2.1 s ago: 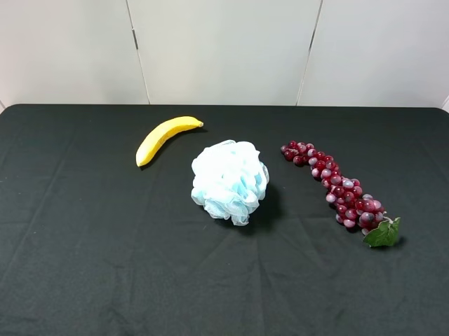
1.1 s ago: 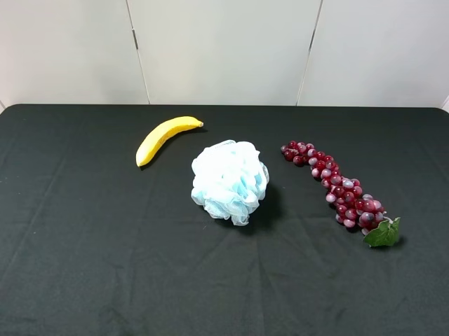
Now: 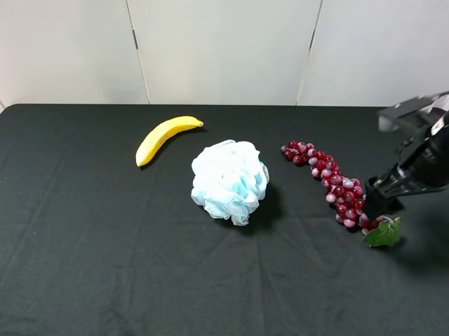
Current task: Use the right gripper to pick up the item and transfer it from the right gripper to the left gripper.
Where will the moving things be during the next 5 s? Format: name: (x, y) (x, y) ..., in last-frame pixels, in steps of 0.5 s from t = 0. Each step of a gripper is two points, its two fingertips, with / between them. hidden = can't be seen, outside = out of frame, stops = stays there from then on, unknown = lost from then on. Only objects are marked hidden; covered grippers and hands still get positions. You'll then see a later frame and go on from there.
bunch of red grapes with green leaf: (342, 190) (342, 190) (342, 190) (342, 187) (352, 152) (361, 110) (315, 100) (278, 112) (262, 125) (260, 128) (253, 129)
right gripper: (367, 218)/(398, 208) (353, 229)/(379, 207) (348, 233)/(365, 214) (355, 216)/(370, 205) (372, 160)/(382, 146) (390, 95)/(394, 78) (344, 90)/(346, 68) (304, 101)/(308, 74) (288, 109)/(296, 77) (287, 107)/(294, 74) (282, 104)/(289, 69)

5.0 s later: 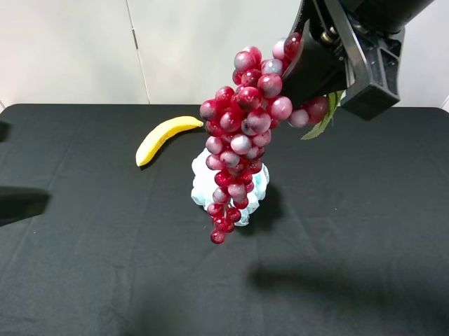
bunch of red grapes with green leaf: (253, 129) (253, 128) (253, 128) (253, 128) (254, 130) (261, 137) (268, 142) (274, 147) stops
right gripper: (282, 104)/(289, 69) (281, 103)/(288, 69) (281, 103)/(288, 69) (280, 103)/(288, 69) (278, 107)/(287, 65) (276, 122)/(289, 51) (323, 109)/(349, 43) (370, 96)/(410, 34) outside outside outside
left gripper: (49, 199)/(9, 130) (158, 213)/(127, 140) (243, 211)/(217, 140) (255, 190)/(238, 146) (265, 173)/(254, 151) stops

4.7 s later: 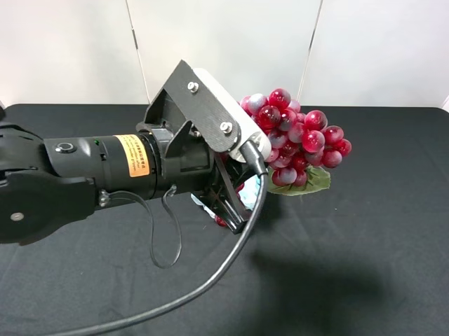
bunch of red grapes with green leaf: (274, 147) (272, 152) (271, 156) (273, 151) (264, 129) (186, 87) (87, 87) (65, 121) (72, 136) (77, 149) (75, 154)
left gripper: (265, 172)/(255, 153) (264, 175)/(255, 155) (264, 177)/(255, 158) (266, 173)/(256, 154) (259, 153)/(248, 136) (189, 107)/(174, 96) (93, 101)/(79, 93) (70, 128)/(57, 123) (78, 143)/(65, 138) (83, 149)/(65, 145) (76, 124)/(36, 121)

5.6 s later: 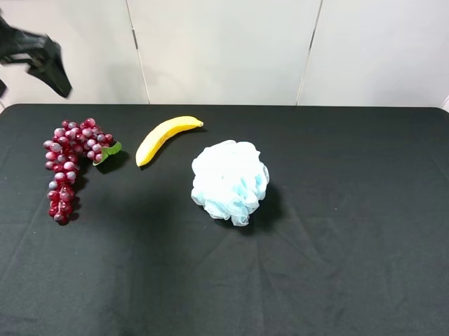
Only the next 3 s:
left gripper: (68, 94)/(2, 93) (4, 67)/(0, 74) outside outside outside outside outside

